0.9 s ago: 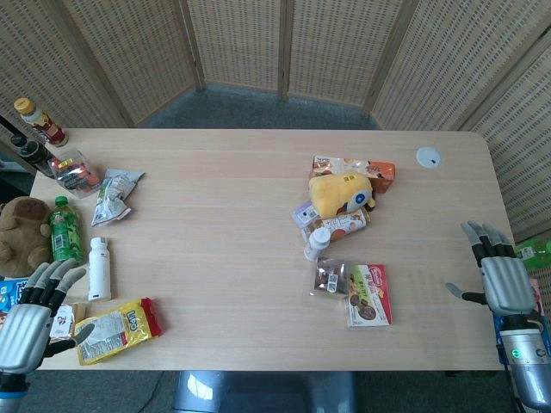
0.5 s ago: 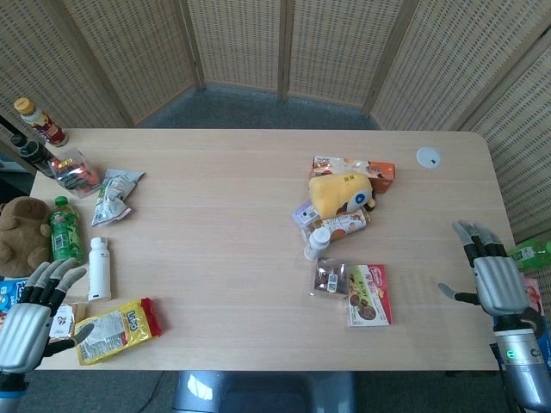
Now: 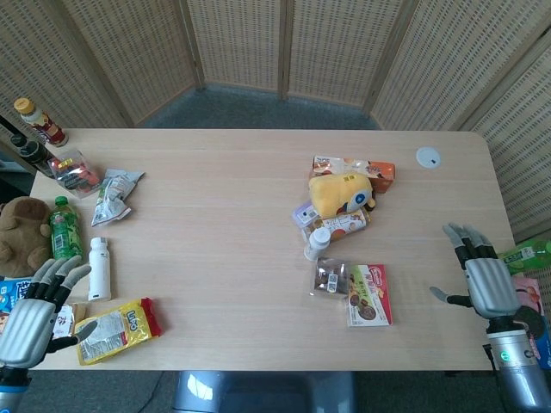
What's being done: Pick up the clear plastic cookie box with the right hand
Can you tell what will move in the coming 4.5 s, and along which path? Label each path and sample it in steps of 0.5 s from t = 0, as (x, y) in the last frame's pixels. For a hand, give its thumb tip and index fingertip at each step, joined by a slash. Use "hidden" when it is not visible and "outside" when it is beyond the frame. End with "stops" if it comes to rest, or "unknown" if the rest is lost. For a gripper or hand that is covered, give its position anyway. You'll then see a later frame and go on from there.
clear plastic cookie box: (331, 278) (331, 278) (331, 278) (331, 278) (331, 278) (331, 280) (335, 275) (342, 265) (350, 248) (363, 226)
left robot hand: (96, 322)/(90, 267) (100, 317)/(97, 262) (103, 314)/(102, 261) (100, 313)/(96, 256) (96, 313)/(91, 256) (93, 313)/(88, 257) (94, 313)/(89, 256) (96, 313)/(92, 256) stops
right robot hand: (430, 287)/(443, 226) (392, 302)/(390, 241) (357, 308)/(357, 250) (340, 304)/(339, 245) (334, 304)/(333, 246) (332, 300)/(329, 242) (335, 294)/(331, 241) (339, 285)/(338, 235) (347, 270)/(347, 216) (359, 248)/(360, 195)

